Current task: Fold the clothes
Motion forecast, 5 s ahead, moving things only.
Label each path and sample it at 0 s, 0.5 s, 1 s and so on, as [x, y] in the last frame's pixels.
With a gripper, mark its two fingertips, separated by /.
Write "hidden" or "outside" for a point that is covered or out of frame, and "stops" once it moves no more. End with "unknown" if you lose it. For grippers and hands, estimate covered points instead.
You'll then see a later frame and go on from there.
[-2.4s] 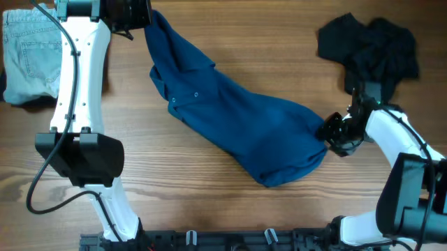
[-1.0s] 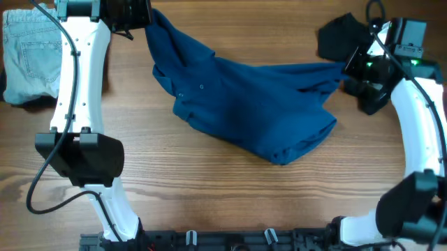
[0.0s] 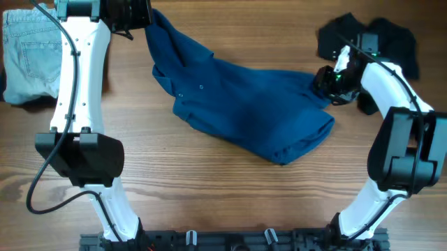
blue polo shirt: [239, 100] [239, 100] [239, 99] [232, 85] [213, 50] [201, 44] [197, 82] [226, 40] [228, 44] [229, 55] [230, 72]
robot's left gripper: [148, 15]/[148, 15] [148, 15]/[148, 15] [148, 15]/[148, 15] [147, 9]/[147, 9] outside outside outside outside outside [123, 30]/[123, 30] [123, 62]/[123, 62]
robot's right gripper: [310, 87]/[324, 95] [313, 93]/[328, 99] [319, 99]/[320, 99] [336, 49]/[336, 49] outside outside outside outside outside [339, 27]/[339, 27] [347, 34]/[347, 35]

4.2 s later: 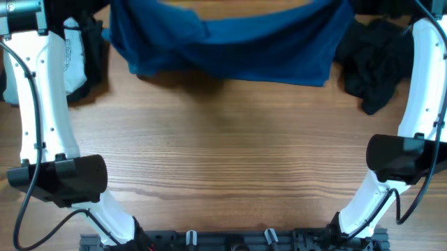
blue polo shirt: [229, 45] [230, 62] [230, 79] [231, 96] [230, 105] [227, 105] stops
robot's left gripper: outside [124, 40]/[124, 40] [128, 65]/[128, 64] [147, 109]/[147, 109] [164, 149]/[164, 149] [130, 129]/[130, 129] [103, 126]/[129, 104] [139, 140]/[170, 130] [150, 166]/[173, 155] [150, 159]/[173, 148] [161, 157]/[161, 157]
robot's right gripper: outside [342, 33]/[342, 33] [348, 52]/[348, 52] [336, 122]/[337, 122] [324, 150]/[324, 150] [329, 127]/[329, 127] [324, 132]/[325, 132] [324, 131]/[325, 131] stops

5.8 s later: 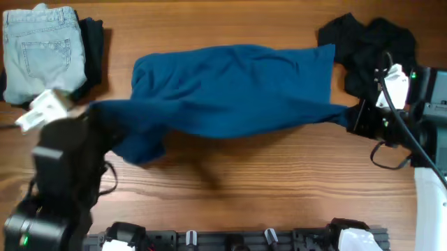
blue polo shirt: [217, 96] [215, 108] [218, 113] [223, 116] [223, 116] [223, 119] [222, 120] stops
robot's left gripper: [98, 106]/[98, 106] [76, 116]/[76, 116] [77, 121]/[77, 121] [100, 111]/[100, 111] [85, 135]/[85, 135] [102, 138]/[102, 138] [119, 122]/[119, 121] [117, 121]/[117, 121] [111, 125]/[121, 118] [100, 124]/[130, 102] [122, 83]/[154, 68]
robot's right gripper: [346, 113]/[347, 113] [363, 116]/[363, 116] [366, 123]/[367, 123] [356, 126]/[356, 126] [356, 140]/[356, 140] [352, 135]/[352, 136] [342, 132]/[343, 132] [340, 130]/[341, 130] [340, 130]/[341, 130] [329, 121]/[349, 134] [313, 103]/[341, 108]

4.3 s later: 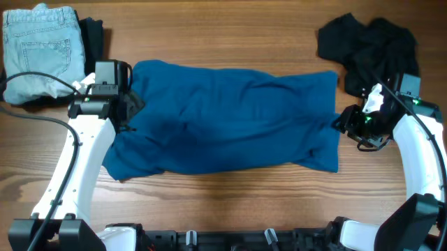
blue polo shirt: [220, 121] [219, 121] [219, 121] [219, 121] [220, 122] [221, 124] [223, 126] [224, 128] [224, 128] [224, 128] [214, 112]
robot's left gripper: [102, 126]/[129, 104] [115, 99]/[147, 82] [126, 48]/[158, 35] [130, 61]/[156, 52] [147, 68]/[147, 68] [142, 62]/[143, 62] [143, 117]/[158, 114] [147, 101]/[168, 96] [162, 108]/[180, 103] [168, 107]/[169, 106] [151, 36]/[151, 36]
robot's right gripper: [333, 125]/[347, 133] [329, 111]/[352, 122] [304, 94]/[333, 96] stops

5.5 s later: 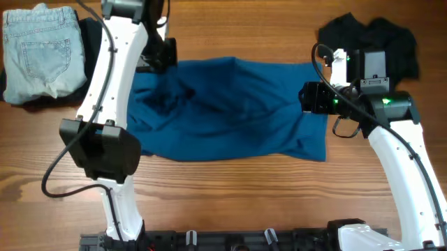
robot's left gripper: [164, 73]/[164, 73] [142, 83]/[168, 80] [119, 62]/[152, 52] [110, 86]/[130, 70] [133, 96]/[146, 86] [135, 71]/[135, 71] [148, 28]/[148, 28] [151, 84]/[151, 84] [153, 85]/[186, 81] [163, 105]/[185, 100] [155, 104]/[175, 97]
robot's right gripper: [301, 95]/[330, 96] [301, 98]/[331, 98] [298, 93]/[328, 93] [298, 96]/[328, 95] [298, 96]/[328, 95] [298, 96]/[328, 95] [298, 96]/[328, 95] [298, 96]/[328, 95] [297, 94]/[328, 93] [288, 91]/[316, 90] [288, 94]/[316, 92]

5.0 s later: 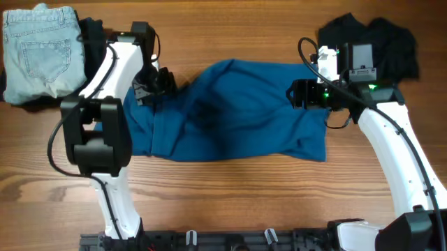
blue polo shirt: [221, 116] [221, 116] [217, 107] [216, 107] [216, 107] [217, 108] [209, 85] [203, 73] [206, 89] [212, 96] [212, 96]
robot's left gripper: [155, 104]/[175, 97] [166, 91]/[166, 90] [157, 31]/[157, 31] [158, 27]/[159, 27] [157, 31]/[157, 31] [157, 36]/[157, 36] [143, 15]/[143, 15] [138, 1]/[139, 1] [147, 51]/[148, 51] [155, 86]/[160, 85] [137, 92]/[158, 89]
robot's right gripper: [288, 94]/[316, 92] [288, 94]/[316, 93] [288, 70]/[320, 66] [297, 61]/[322, 62] [306, 64]/[325, 66] [309, 65]/[321, 66] [318, 42]/[318, 42] [321, 31]/[321, 31] [324, 65]/[324, 65] [330, 74]/[330, 74] [328, 91]/[341, 95]

